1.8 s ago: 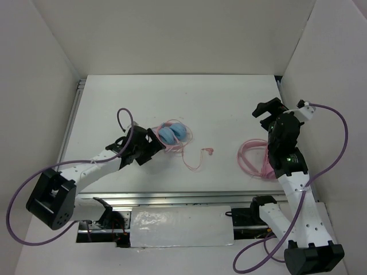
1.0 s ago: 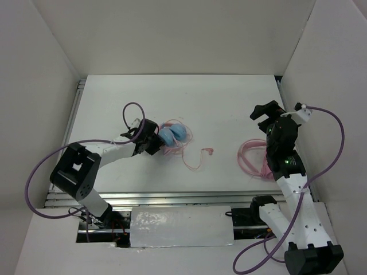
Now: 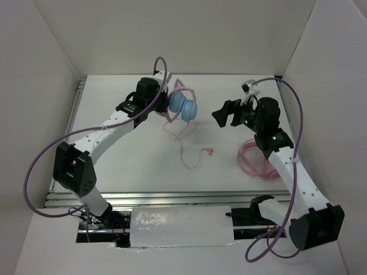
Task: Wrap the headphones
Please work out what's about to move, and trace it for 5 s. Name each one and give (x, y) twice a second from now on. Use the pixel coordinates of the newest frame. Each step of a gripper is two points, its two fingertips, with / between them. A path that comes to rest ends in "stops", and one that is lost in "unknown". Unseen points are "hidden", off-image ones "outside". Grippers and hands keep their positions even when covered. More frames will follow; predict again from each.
pink and blue cat-ear headphones: (180, 104) (181, 109) (184, 113) (188, 113) (187, 109) (186, 109) (185, 110) (184, 106) (182, 100) (165, 63) (153, 38)
robot's left gripper: (167, 103)/(168, 103) (169, 105)/(170, 106) (173, 107)/(173, 108) (160, 97)/(177, 106) (152, 120)/(169, 119) (158, 119)/(173, 117) (165, 118)/(175, 116) (164, 109)/(169, 108) (164, 100)/(169, 99) (142, 68)/(147, 67) (133, 42)/(138, 41)
robot's right gripper: (213, 113)/(230, 107) (195, 109)/(206, 101) (190, 104)/(193, 102) (190, 101)/(193, 100) (195, 93)/(198, 92) (192, 94)/(196, 94) (190, 95)/(193, 96) (185, 99)/(193, 98) (187, 100)/(200, 94) (201, 126)/(213, 113) (170, 134)/(181, 128)

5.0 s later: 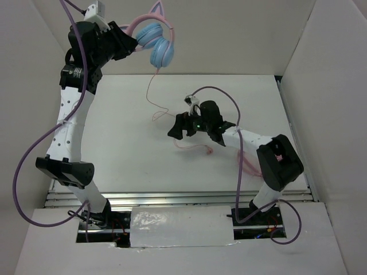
pink and blue cat-ear headphones: (153, 38) (142, 34) (136, 36) (158, 75) (178, 115) (167, 110) (158, 95) (155, 83) (156, 75) (152, 71) (150, 71)
robot's left gripper: (133, 42)/(137, 40) (127, 35)/(131, 33) (125, 23)/(127, 22) (137, 58)/(140, 58) (163, 117)/(167, 118) (145, 113)/(150, 113) (137, 94)/(142, 93) (133, 87)/(138, 86) (137, 76)/(142, 75) (133, 73)/(138, 72) (131, 76)/(136, 74)
robot's right gripper: (168, 133)/(180, 127) (163, 124)/(171, 111) (136, 110)/(142, 102) (183, 85)/(183, 85) (205, 62)/(205, 62) (197, 82)/(197, 82) (184, 113)/(184, 113) (168, 122)/(170, 120) (161, 121)/(170, 110) (176, 163)/(183, 148) (173, 167)/(176, 149)

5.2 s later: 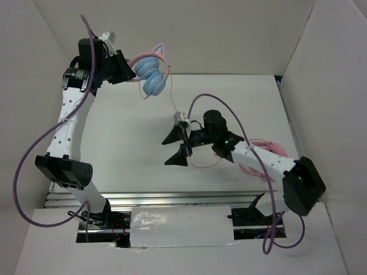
pink and blue cat-ear headphones: (149, 72) (142, 63) (140, 63) (138, 60) (143, 66) (146, 66) (137, 64) (136, 69) (161, 89) (189, 141) (184, 138)
robot's left gripper: (130, 76)/(135, 74) (124, 69)/(128, 67) (122, 69)/(127, 67) (123, 67)/(127, 65) (129, 71)/(132, 70) (132, 64)/(135, 64) (117, 67)/(121, 65) (116, 73)/(121, 71) (159, 83)/(162, 84) (175, 128)/(178, 131) (168, 129)/(172, 131)
robot's right gripper: (164, 163)/(162, 144) (150, 173)/(147, 156) (180, 154)/(188, 138) (171, 127)/(180, 118) (175, 104)/(175, 104) (178, 116)/(178, 116) (178, 147)/(178, 147) (182, 149)/(182, 149) (184, 126)/(184, 126) (209, 92)/(209, 92) (197, 103)/(197, 103)

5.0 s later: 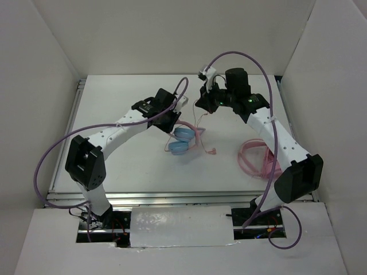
pink and blue cat-ear headphones: (184, 137) (169, 114) (157, 101) (145, 95) (148, 90) (152, 88) (155, 71) (156, 71) (153, 75) stops
robot's left gripper: (167, 127)/(171, 130) (148, 108)/(153, 109) (134, 94)/(140, 95) (122, 90)/(128, 91) (125, 84)/(131, 84) (131, 83)/(136, 83) (135, 57)/(140, 58) (138, 55)/(142, 57) (138, 63)/(142, 65) (138, 59)/(142, 61) (138, 54)/(141, 56)
robot's right gripper: (196, 104)/(196, 104) (189, 117)/(189, 117) (182, 128)/(182, 128) (170, 131)/(173, 129) (170, 127)/(170, 127) (187, 119)/(203, 108) (179, 126)/(190, 111) (165, 128)/(174, 112) (188, 109)/(207, 102) (198, 135)/(215, 126) (163, 131)/(175, 120)

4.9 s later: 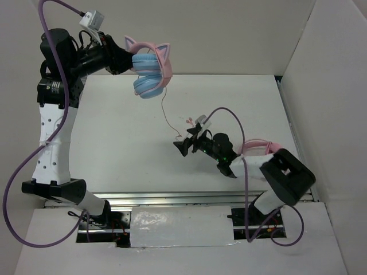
pink and blue cat-ear headphones: (150, 69) (165, 96) (182, 126) (186, 134) (177, 120) (169, 105) (167, 89) (174, 89) (169, 76) (165, 81) (170, 116)
robot's left gripper: (137, 55)/(141, 57) (146, 67)/(148, 70) (169, 110)/(171, 115) (177, 124)/(180, 128) (163, 112)/(167, 115) (150, 102)/(155, 102) (148, 88)/(152, 88) (156, 81)/(160, 82) (152, 65)/(156, 67) (151, 64)/(155, 66) (159, 96)/(161, 100)
robot's right gripper: (174, 141)/(186, 130) (163, 102)/(163, 102) (200, 82)/(200, 82) (205, 87)/(205, 87) (207, 90)/(207, 90) (189, 121)/(189, 121) (191, 133)/(191, 133) (181, 129)/(186, 123) (178, 129)/(188, 117) (183, 130)/(184, 129) (204, 94)/(204, 94)

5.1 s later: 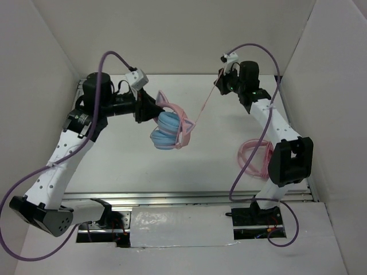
pink and blue cat-ear headphones: (171, 125) (189, 145) (186, 126) (171, 103) (165, 92) (169, 92) (176, 103) (189, 125) (194, 136) (191, 128) (187, 121)
robot's left gripper: (164, 107)/(166, 111) (182, 130)/(184, 134) (171, 119)/(174, 121) (154, 105)/(158, 105) (148, 98)/(151, 97) (157, 91)/(159, 91) (163, 94)/(165, 96) (176, 117)/(178, 120) (179, 127)/(181, 129) (174, 123)/(176, 124) (169, 121)/(172, 121)
robot's right gripper: (214, 83)/(214, 83) (212, 80)/(212, 80) (203, 102)/(203, 102) (196, 135)/(196, 135) (195, 151)/(195, 151) (204, 139)/(204, 139) (221, 130)/(221, 130) (214, 107)/(214, 107) (208, 115)/(208, 115) (203, 119)/(203, 119) (194, 127)/(194, 127)

